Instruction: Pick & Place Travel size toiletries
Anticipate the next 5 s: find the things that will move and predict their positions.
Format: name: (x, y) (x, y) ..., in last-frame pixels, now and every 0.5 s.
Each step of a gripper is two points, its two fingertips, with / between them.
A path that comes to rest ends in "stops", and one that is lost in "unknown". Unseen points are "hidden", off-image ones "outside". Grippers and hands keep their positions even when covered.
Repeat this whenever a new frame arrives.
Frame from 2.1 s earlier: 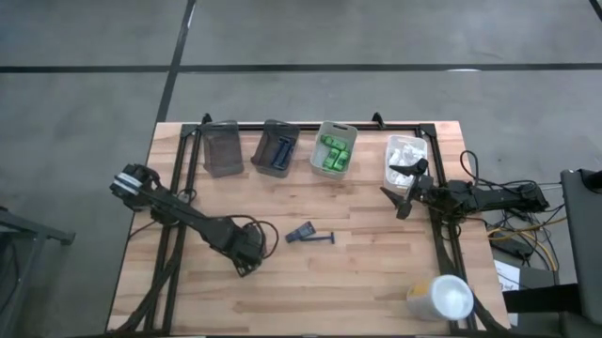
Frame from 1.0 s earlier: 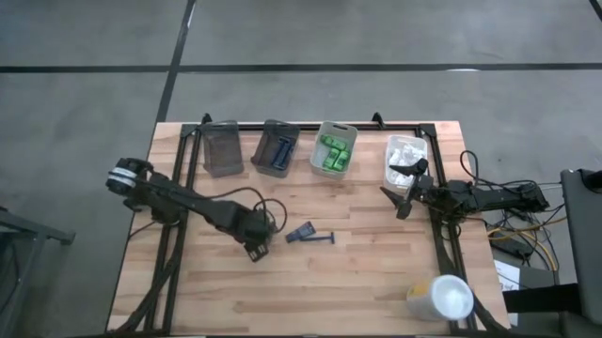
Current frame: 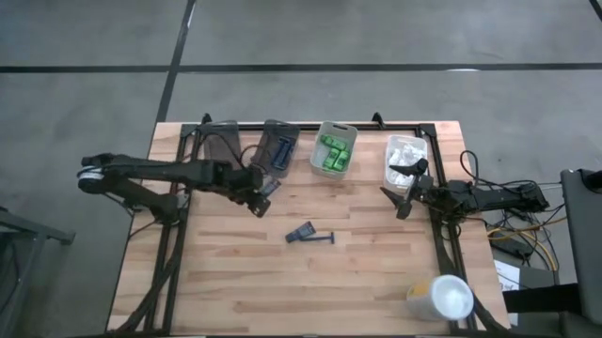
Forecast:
dark blue travel bottle: (268, 189) (256, 158) (235, 144) (225, 144) hidden hidden (223, 150) (223, 150) hidden hidden (223, 150)
robot's left gripper: (260, 197)/(265, 202) (250, 167)/(256, 170) (226, 150)/(233, 152) (216, 151)/(224, 152) (219, 150)/(227, 152) (217, 149)/(227, 152) (216, 134)/(227, 136) (219, 118)/(230, 120) (240, 120)/(250, 124) (267, 139)/(275, 149) (289, 172)/(293, 184)

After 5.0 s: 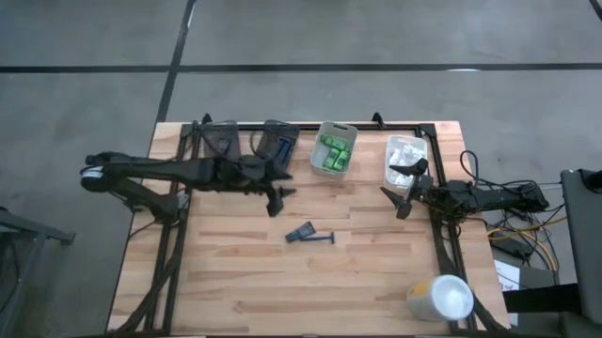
dark blue travel bottle: (300, 232) (300, 232) (300, 232) (300, 232) (300, 232) (301, 233) (302, 232) (306, 230) (311, 225) (313, 195) (305, 153)
robot's left gripper: (289, 172)/(293, 184) (311, 197)/(313, 208) (309, 218)/(309, 237) (300, 221)/(299, 239) (296, 222)/(296, 240) (293, 220)/(294, 238) (290, 220)/(293, 237) (296, 224)/(297, 232) (301, 222)/(303, 229) (303, 199)/(305, 206) (289, 151)/(294, 157)

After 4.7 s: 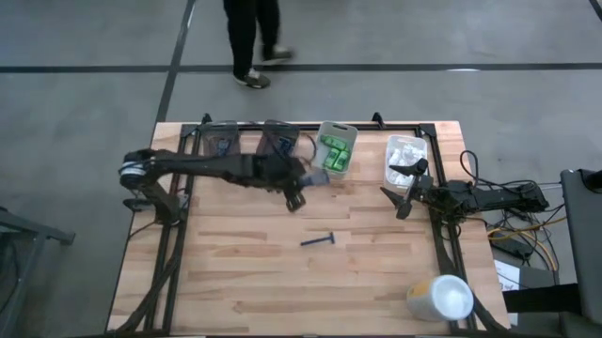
dark blue travel bottle: (314, 179) (298, 136) (276, 118) (244, 115) hidden hidden hidden hidden hidden (226, 161) (226, 161)
robot's left gripper: (299, 179)/(303, 186) (283, 140)/(288, 145) (261, 125)/(267, 129) (232, 123)/(239, 127) (217, 134)/(224, 136) (212, 159)/(219, 159) (218, 167)/(225, 167) (220, 167)/(228, 168) (222, 154)/(235, 155) (226, 125)/(240, 127) (255, 129)/(267, 135)

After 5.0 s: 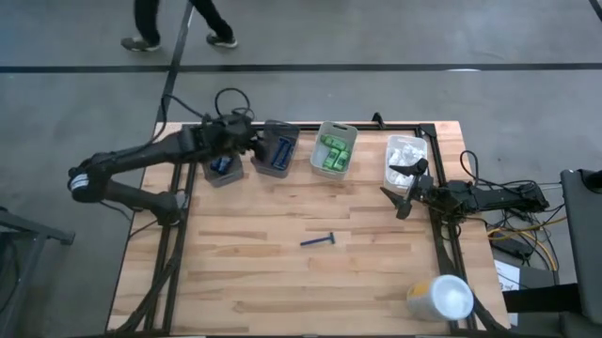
blue disposable razor: (319, 240) (319, 240) (319, 240) (319, 240) (319, 240) (319, 237) (320, 233) (319, 223) (314, 190) (309, 157) (300, 130)
robot's left gripper: (255, 129)/(267, 135) (281, 154)/(291, 164) (306, 192)/(313, 207) (326, 212)/(328, 228) (326, 225)/(327, 241) (319, 229)/(320, 244) (317, 238)/(317, 241) (320, 227)/(321, 229) (322, 191)/(323, 193) (312, 148)/(313, 150) (301, 129)/(302, 130)

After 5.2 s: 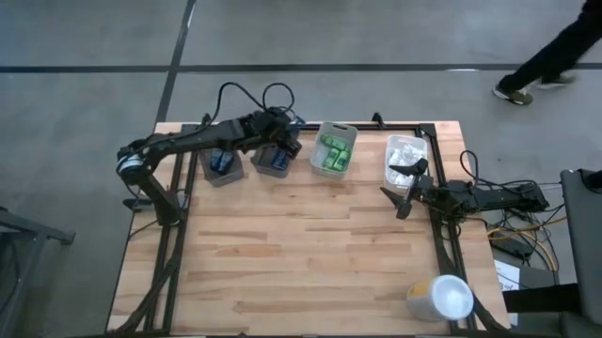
blue disposable razor: (289, 130) (277, 144) (275, 147) stops
robot's left gripper: (289, 130)/(290, 131) (269, 141)/(271, 142) (271, 143)/(274, 144) (270, 141)/(278, 144) (279, 123)/(288, 128) (291, 110)/(300, 117) (303, 114)/(308, 125) (267, 132)/(270, 142) (252, 156)/(253, 168) (243, 169)/(243, 181) (240, 174)/(240, 185)

